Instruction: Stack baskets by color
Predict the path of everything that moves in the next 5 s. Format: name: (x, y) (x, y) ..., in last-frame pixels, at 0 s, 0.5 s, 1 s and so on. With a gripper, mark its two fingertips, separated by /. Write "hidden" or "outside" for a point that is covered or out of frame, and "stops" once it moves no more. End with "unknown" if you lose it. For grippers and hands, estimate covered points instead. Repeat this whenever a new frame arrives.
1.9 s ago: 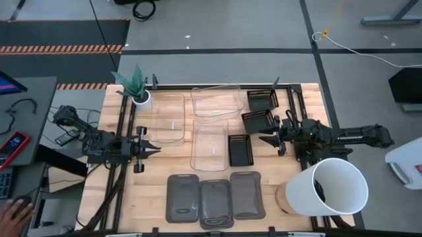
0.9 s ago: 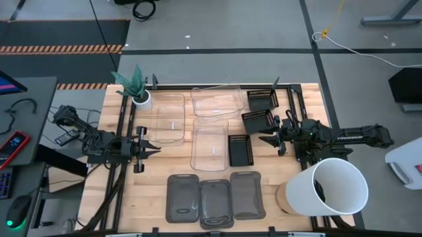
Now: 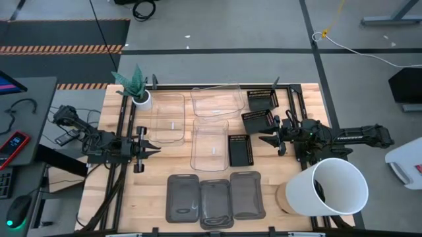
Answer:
gray translucent tray: (183, 198) (183, 198) (183, 198) (183, 198) (183, 198) (183, 198) (183, 198) (182, 198) (181, 197) (182, 199) (199, 198)
robot's left gripper: (160, 149)/(160, 151) (160, 153)/(160, 154) (162, 166)/(162, 166) (169, 190)/(168, 192) (179, 217)/(177, 222) (184, 219)/(183, 229) (186, 218)/(186, 227) (182, 218)/(182, 226) (180, 224)/(180, 225) (178, 227)/(178, 227) (203, 229)/(203, 230)

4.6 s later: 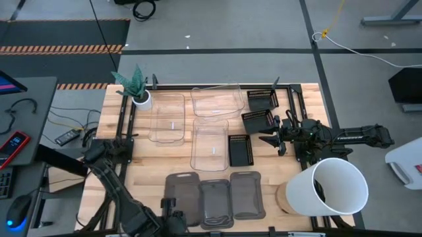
gray translucent tray: (183, 199) (203, 197) (213, 199) (210, 199) (203, 198) (195, 198) stops
gray translucent tray: (216, 204) (216, 204) (216, 204) (215, 203) (208, 200) (197, 199) (193, 199) stops
robot's left gripper: (181, 229)/(181, 229) (208, 228)/(208, 229) (212, 229)/(212, 230) (213, 228)/(213, 228) (205, 225)/(205, 226) (192, 225)/(192, 225) (192, 221)/(192, 229) (219, 214)/(220, 224) (244, 214)/(243, 223) (255, 220)/(254, 229) (249, 216)/(248, 225)

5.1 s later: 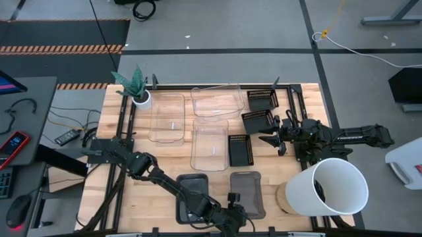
gray translucent tray: (247, 196) (247, 196) (246, 199) (246, 202) (233, 199) (215, 195) (200, 197) (194, 200) (193, 202) (194, 204) (196, 205)
robot's left gripper: (247, 215)/(246, 224) (244, 214)/(243, 222) (244, 218)/(243, 219) (243, 224)/(242, 225) (225, 224)/(225, 225) (210, 222)/(210, 223) (197, 226)/(197, 226) (191, 229)/(191, 229) (189, 231)/(188, 231) stops

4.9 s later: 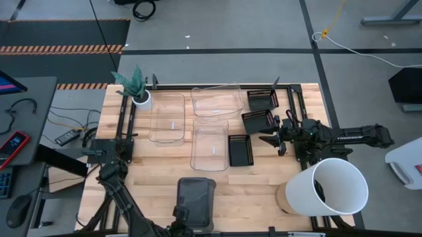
robot's left gripper: (188, 233)/(188, 233) (189, 232)/(189, 233) (190, 229)/(188, 236) (199, 229)/outside (209, 227)/outside (212, 229)/outside (209, 227)/outside (207, 225)/(206, 234) (206, 228)/(205, 233) (206, 232)/(206, 232) (207, 234)/(207, 235)

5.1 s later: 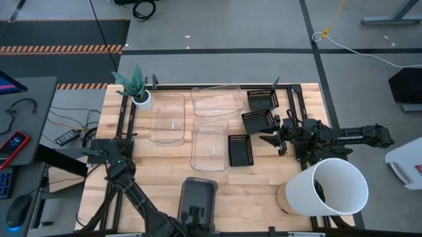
robot's left gripper: (208, 234)/(208, 234) (210, 235)/(210, 235) (211, 233)/(211, 234) (209, 235)/(209, 235) (210, 236)/(210, 236) (210, 236)/outside (210, 236)/outside (211, 234)/outside (207, 222)/(208, 229) (211, 208)/(210, 214) (211, 185)/(211, 191)

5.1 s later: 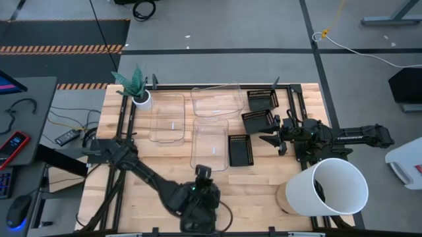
clear plastic bin: (210, 145) (210, 145) (210, 145) (210, 145) (210, 145) (210, 144) (209, 143) (209, 141) (207, 139) (205, 131) (202, 118)
robot's left gripper: (212, 181)/(212, 187) (215, 175)/(213, 181) (216, 170)/(214, 176) (215, 166)/(214, 173) (213, 167)/(213, 173) (215, 167)/(215, 172) (212, 168)/(212, 168) (210, 168)/(210, 168) (209, 165)/(209, 165) (208, 160)/(208, 160) (204, 144)/(204, 144)

